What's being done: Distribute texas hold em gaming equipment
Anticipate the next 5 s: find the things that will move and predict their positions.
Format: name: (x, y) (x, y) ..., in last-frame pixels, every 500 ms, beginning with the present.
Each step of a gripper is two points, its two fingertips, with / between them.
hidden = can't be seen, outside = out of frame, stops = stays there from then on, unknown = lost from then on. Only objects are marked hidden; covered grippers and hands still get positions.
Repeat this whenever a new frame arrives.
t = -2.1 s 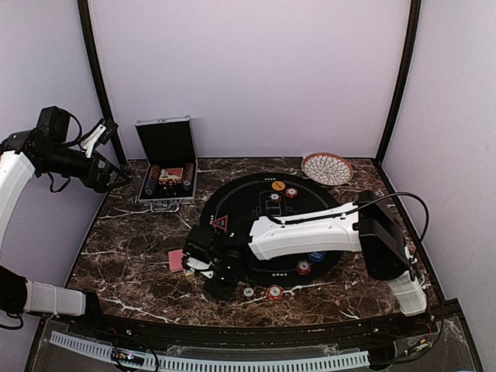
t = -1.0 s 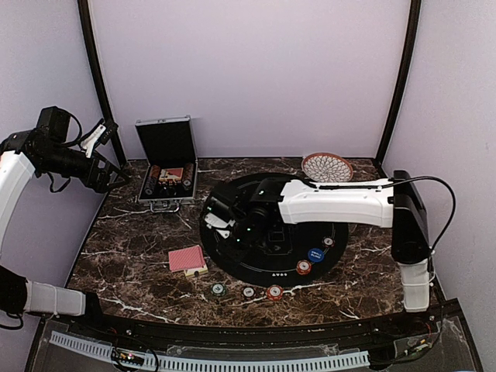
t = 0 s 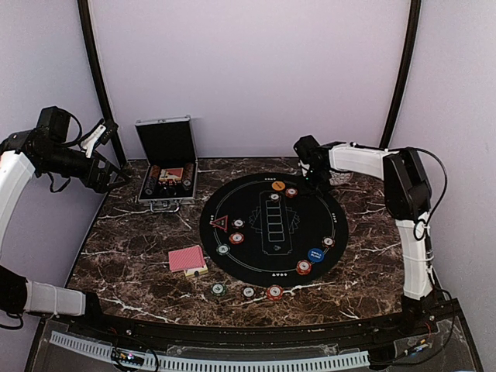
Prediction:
robot's right gripper: (304, 195)/(313, 193) (300, 198)/(311, 195) (299, 196)/(313, 194) (244, 234)/(263, 222) (213, 297)/(231, 274) (213, 300)/(228, 279) (215, 299)/(227, 281) (213, 296)/(224, 278) (215, 297)/(225, 281) stops

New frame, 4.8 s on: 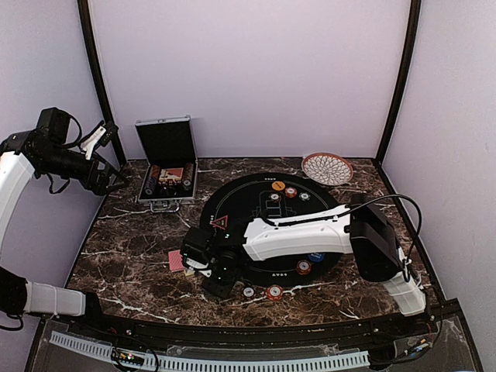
robot's left gripper: (113, 169)/(128, 183) (114, 169)/(128, 183) (117, 175)/(130, 190) (118, 176)/(131, 191) (131, 193)/(142, 210) (150, 225)/(157, 250) (171, 238)/(175, 267) (178, 241)/(181, 270) (178, 243)/(181, 271) (178, 245)/(180, 274) (178, 248)/(179, 277)
robot's right gripper: (215, 294)/(222, 282) (220, 286)/(229, 275) (277, 261)/(287, 254) (280, 265)/(290, 258) (277, 269)/(290, 260) (259, 253)/(283, 240) (248, 237)/(278, 231) (250, 236)/(280, 230) (250, 236)/(280, 229) (250, 235)/(279, 229) (249, 239)/(278, 234)

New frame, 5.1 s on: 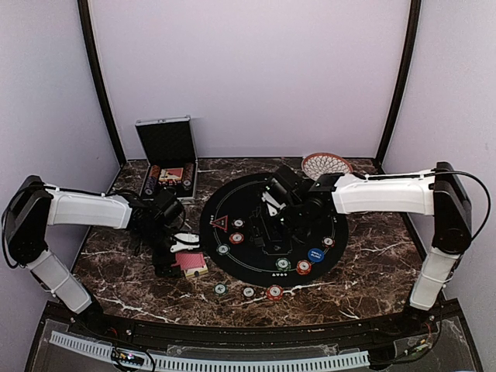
red-backed card deck: (186, 258) (188, 258) (190, 256) (190, 255) (195, 239) (200, 221) (202, 218) (203, 216) (204, 214) (206, 213) (208, 212)
robot's left gripper: (178, 249)/(179, 277) (180, 249)/(182, 274) (181, 253)/(183, 271) (181, 251)/(183, 269) (184, 241)/(187, 260) (190, 218)/(195, 236) (191, 220)/(196, 238) (193, 217)/(197, 235) (194, 212)/(199, 232) (204, 210)/(209, 236) (206, 209)/(210, 229)
robot's right gripper: (248, 241)/(277, 236) (250, 245)/(278, 243) (245, 242)/(270, 244) (240, 239)/(262, 243) (235, 239)/(253, 245) (218, 221)/(230, 234) (212, 212)/(222, 227) (202, 212)/(208, 223) (201, 213)/(203, 217) stops

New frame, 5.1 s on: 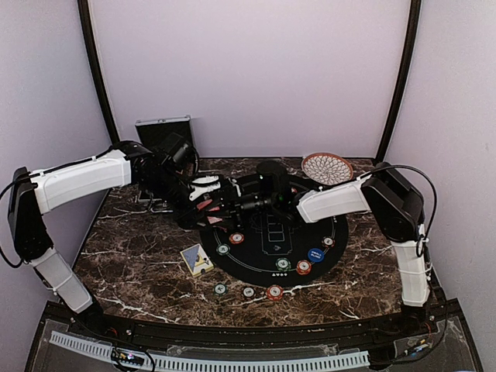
red-backed card deck: (208, 212) (208, 215) (208, 218) (208, 222) stops
robot's left gripper: (206, 209)/(210, 229) (206, 212)/(209, 232) (203, 211)/(206, 237) (204, 220)/(206, 243) (205, 221)/(206, 240) (204, 220)/(205, 239) stops
robot's right gripper: (201, 214)/(204, 221) (202, 218)/(203, 222) (203, 222)/(205, 225) (204, 224)/(205, 228) (204, 224)/(205, 228) (203, 220)/(211, 231) (201, 217)/(209, 230) (204, 219)/(214, 230) (209, 219)/(215, 227) (210, 218)/(218, 230) (201, 218)/(210, 231)

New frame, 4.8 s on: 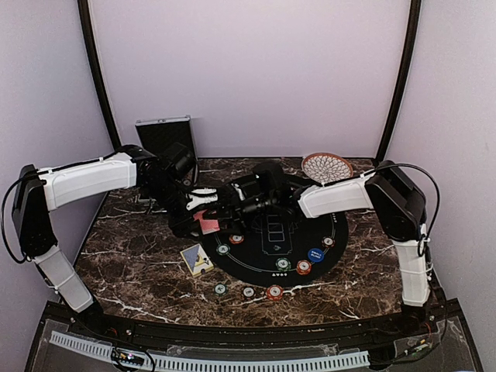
red-backed card deck: (205, 222) (205, 222) (203, 223) (201, 224) (198, 225) (196, 227) stops
red-backed playing card: hidden (210, 220) (218, 216) (227, 211) (236, 207) (234, 206) (229, 205) (231, 206) (232, 207) (221, 210) (221, 210)
robot's left gripper: (200, 221)/(202, 239) (199, 221)/(202, 239) (198, 221)/(200, 239) (196, 220)/(199, 238) (193, 223)/(196, 241) (190, 227)/(192, 244) stops
robot's right gripper: (204, 217)/(213, 230) (205, 218)/(212, 228) (212, 218)/(217, 224) (218, 219)/(220, 221) (240, 205)/(242, 207) (232, 198)/(234, 200) (228, 194)/(232, 198) (234, 189)/(249, 196) (235, 196)/(249, 203) (222, 204)/(234, 211) (234, 205)/(247, 218)

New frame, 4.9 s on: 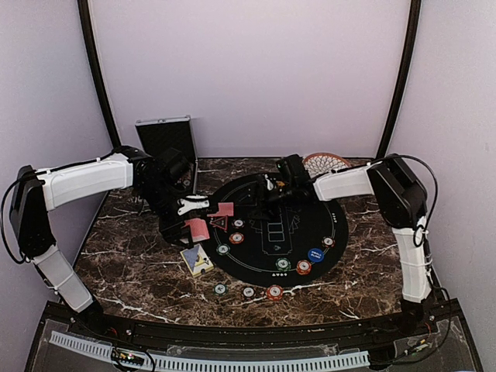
red-backed playing card: hidden hidden hidden hidden hidden hidden hidden (206, 220) (213, 218) (233, 208) (270, 174)
robot's right gripper: (235, 204)/(248, 217) (211, 214)/(219, 231) (201, 215)/(208, 231) (191, 219)/(197, 235) (196, 221)/(204, 233) (201, 216)/(209, 231) (199, 218)/(205, 231) (209, 218)/(214, 227) (215, 219)/(216, 221) (239, 205)/(239, 205) (277, 172)/(277, 172)

